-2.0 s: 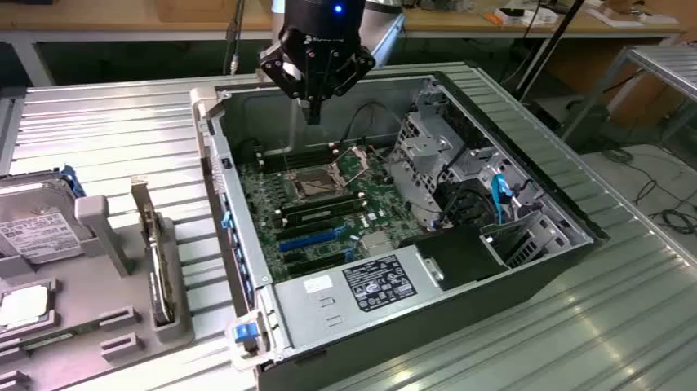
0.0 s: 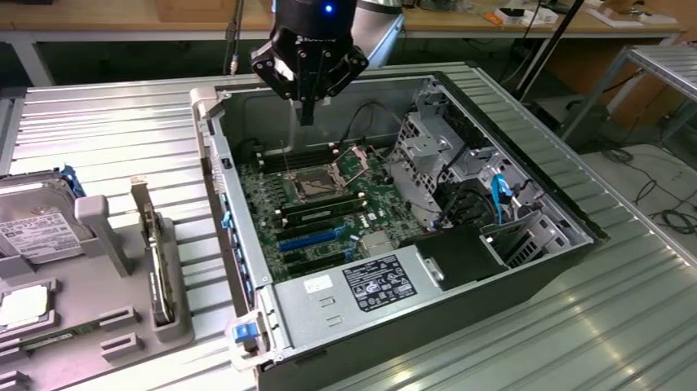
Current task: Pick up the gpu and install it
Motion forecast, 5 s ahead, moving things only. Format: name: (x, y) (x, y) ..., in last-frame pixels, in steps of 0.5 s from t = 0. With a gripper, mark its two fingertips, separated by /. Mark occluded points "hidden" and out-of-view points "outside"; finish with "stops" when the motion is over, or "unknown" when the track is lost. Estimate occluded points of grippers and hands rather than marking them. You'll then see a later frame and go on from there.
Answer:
gripper: (305, 120)/(305, 120) (300, 120)/(299, 120) (296, 121)/(295, 121) (289, 121)/(289, 122) (284, 122)/(284, 122) (277, 123)/(277, 123) (270, 124)/(269, 124) (261, 125)/(261, 125) (254, 126)/(253, 126) (245, 127)/(244, 127) (235, 128)/(235, 128)

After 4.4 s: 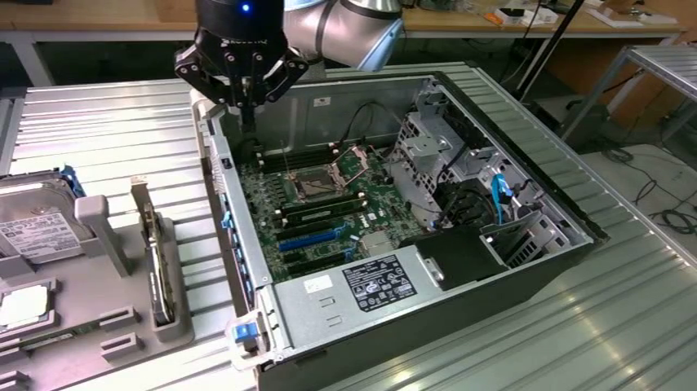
gripper: (247, 127)/(246, 127) (236, 128)/(236, 128) (225, 129)/(224, 129) (215, 130)/(214, 131) (201, 132)/(201, 132) (186, 134)/(186, 134) (175, 135)/(174, 135) (160, 137)/(159, 137) (153, 140)/(153, 140) (142, 147)/(141, 147) (134, 153)/(134, 153)

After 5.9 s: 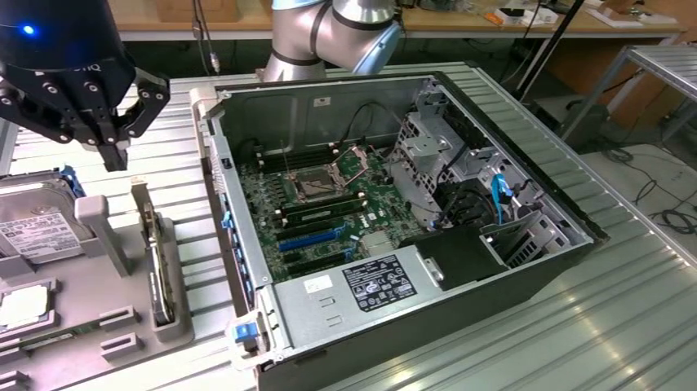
gripper: (119, 164)/(118, 164) (118, 164)/(118, 164) (120, 164)/(116, 164) (134, 162)/(101, 165) (140, 161)/(95, 165) (140, 161)/(95, 165) (141, 163)/(96, 167) (141, 165)/(97, 170) (142, 167)/(98, 172) (143, 171)/(100, 176) (144, 173)/(101, 178)

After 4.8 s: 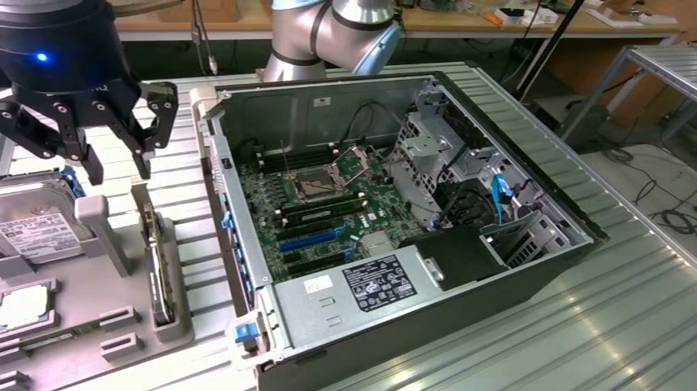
gripper: (144, 172)/(100, 177) (145, 175)/(102, 180) (146, 178)/(103, 183) (147, 181)/(105, 186) (148, 184)/(106, 189) (148, 185)/(106, 190) (148, 185)/(107, 191) (149, 189)/(108, 194) (150, 192)/(109, 197) (151, 194)/(111, 200) (152, 198)/(112, 203)

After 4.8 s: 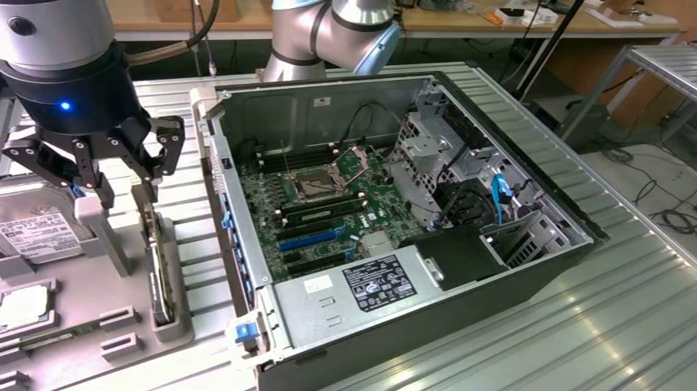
gripper: (152, 196)/(112, 202) (153, 200)/(113, 205) (154, 203)/(114, 209) (155, 209)/(115, 214) (156, 215)/(116, 221) (157, 223)/(117, 229) (158, 229)/(118, 235) (160, 235)/(119, 242) (161, 242)/(120, 249) (162, 248)/(122, 255) (164, 253)/(125, 260)

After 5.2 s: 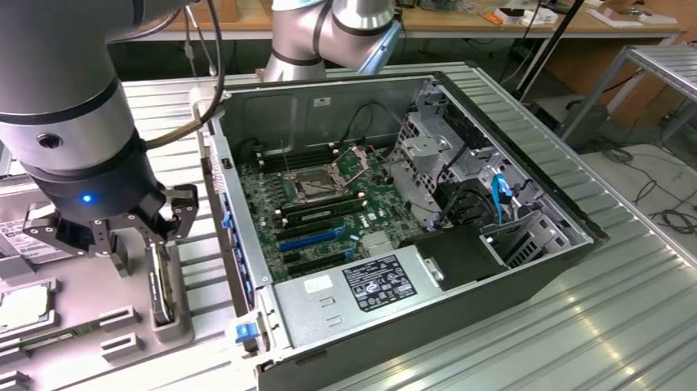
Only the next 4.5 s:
gripper: (165, 255)/(125, 262) (166, 259)/(127, 267) (167, 263)/(129, 271) (168, 266)/(130, 274) (169, 269)/(132, 277) (170, 271)/(133, 280) (171, 274)/(135, 284) stops

